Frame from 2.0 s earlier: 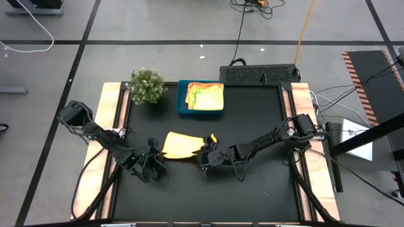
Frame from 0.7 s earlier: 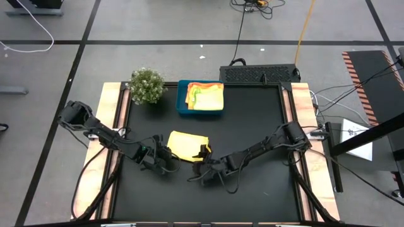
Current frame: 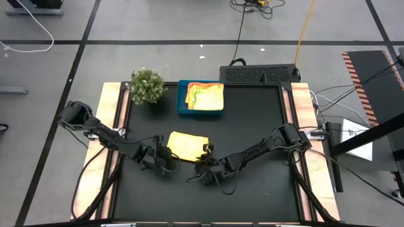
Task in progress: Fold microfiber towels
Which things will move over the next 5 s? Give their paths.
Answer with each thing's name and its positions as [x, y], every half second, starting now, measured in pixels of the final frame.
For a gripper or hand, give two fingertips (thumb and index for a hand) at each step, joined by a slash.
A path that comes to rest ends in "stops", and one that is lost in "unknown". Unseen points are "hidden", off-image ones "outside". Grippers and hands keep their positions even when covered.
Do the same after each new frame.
yellow microfiber towel: [187, 146] [191, 126] [194, 106] [197, 93] [200, 84] [203, 75] [203, 73] [203, 73] [203, 68] [201, 74] [198, 84]
left gripper: [172, 153]/[172, 155] [175, 125]/[174, 127] [178, 96]/[177, 99] [181, 81]/[180, 84] [184, 75]/[183, 78] [187, 69]/[186, 71] [188, 64]/[188, 67] [190, 65]/[189, 68] [190, 61]/[189, 63] [189, 68]/[188, 71] [188, 81]/[187, 83]
right gripper: [196, 158]/[196, 161] [197, 133]/[198, 136] [199, 109]/[199, 111] [203, 92]/[204, 94] [210, 80]/[210, 83] [216, 69]/[217, 71] [217, 65]/[217, 68] [217, 67]/[217, 69] [217, 61]/[217, 64] [212, 72]/[212, 74] [208, 85]/[208, 88]
hand on the left: outside outside outside outside outside [153, 218]/[150, 209] [157, 207]/[154, 199] [161, 205]/[160, 197] [161, 202]/[159, 194] [160, 213]/[159, 205] [159, 224]/[160, 218]
hand on the right: outside outside outside outside outside [246, 221]/[249, 214] [245, 211]/[248, 203] [242, 209]/[243, 201] [243, 205]/[245, 196] [239, 214]/[240, 207] [236, 225]/[235, 220]

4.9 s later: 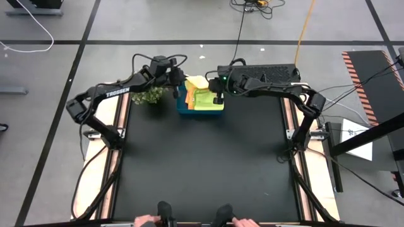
yellow microfiber towel: [198, 82] [199, 93] [199, 94] [200, 88] [201, 81] [203, 74] [202, 81] [202, 91] [204, 98] stops
left gripper: [187, 77]/[187, 79] [188, 93]/[187, 95] [187, 95]/[187, 98] [188, 84]/[187, 86] [188, 76]/[188, 78] [189, 68]/[189, 70] [189, 78]/[188, 80] [188, 91]/[188, 93] [187, 98]/[186, 101] [181, 86]/[180, 95] [168, 95]/[166, 105]
right gripper: [208, 83]/[208, 86] [209, 93]/[209, 96] [210, 96]/[210, 98] [212, 84]/[212, 86] [214, 77]/[214, 79] [217, 70]/[217, 73] [215, 83]/[215, 86] [215, 96]/[215, 98] [217, 100]/[217, 105] [222, 92]/[220, 103] [243, 101]/[240, 110]
hand on the left: [159, 224]/[160, 218] outside outside [157, 224]/[158, 220] [157, 215]/[157, 209] [158, 206]/[157, 198] [156, 213]/[153, 205] [156, 222]/[155, 214] [157, 226]/[161, 220] outside outside
hand on the right: [235, 225]/[234, 219] [238, 226]/[237, 223] outside outside outside [248, 214]/[251, 207] outside outside outside outside outside

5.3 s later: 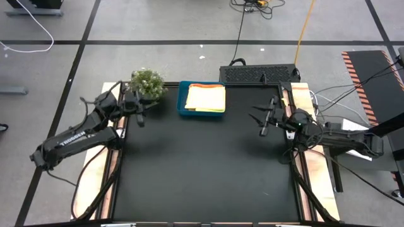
left gripper: [158, 103]/[155, 111] [159, 110]/[157, 116] [158, 113]/[157, 117] [157, 116]/[157, 118] [158, 117]/[157, 119] [160, 120]/[159, 121] stops
right gripper: [251, 107]/[248, 113] [250, 112]/[248, 118] [249, 116]/[247, 120] [248, 120]/[247, 122] [249, 122]/[249, 123] [252, 123]/[252, 124] stops

